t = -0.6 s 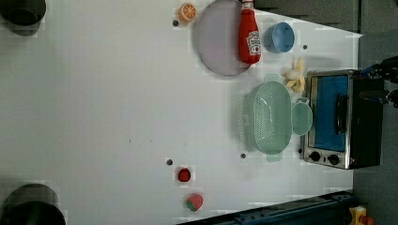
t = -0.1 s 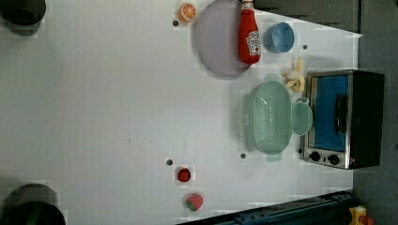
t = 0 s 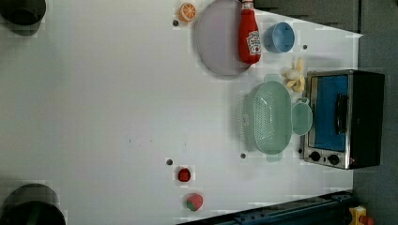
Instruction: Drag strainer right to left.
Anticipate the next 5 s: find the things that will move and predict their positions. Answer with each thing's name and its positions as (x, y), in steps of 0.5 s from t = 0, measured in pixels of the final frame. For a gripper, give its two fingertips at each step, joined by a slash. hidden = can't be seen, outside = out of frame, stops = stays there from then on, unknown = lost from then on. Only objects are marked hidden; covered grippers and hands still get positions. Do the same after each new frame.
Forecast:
green oval strainer: (268, 118) (268, 118) (268, 118) (268, 118) (262, 118) (247, 119) (232, 120) (216, 118) (197, 117) (178, 119) (160, 119)
black robot gripper: outside outside (254, 112)/(256, 139) (254, 107)/(255, 133) (249, 109)/(249, 134) (233, 110)/(234, 137) (213, 110)/(213, 136) (195, 104)/(194, 134) (176, 103)/(175, 136) (154, 108)/(156, 141) (133, 108)/(135, 141)

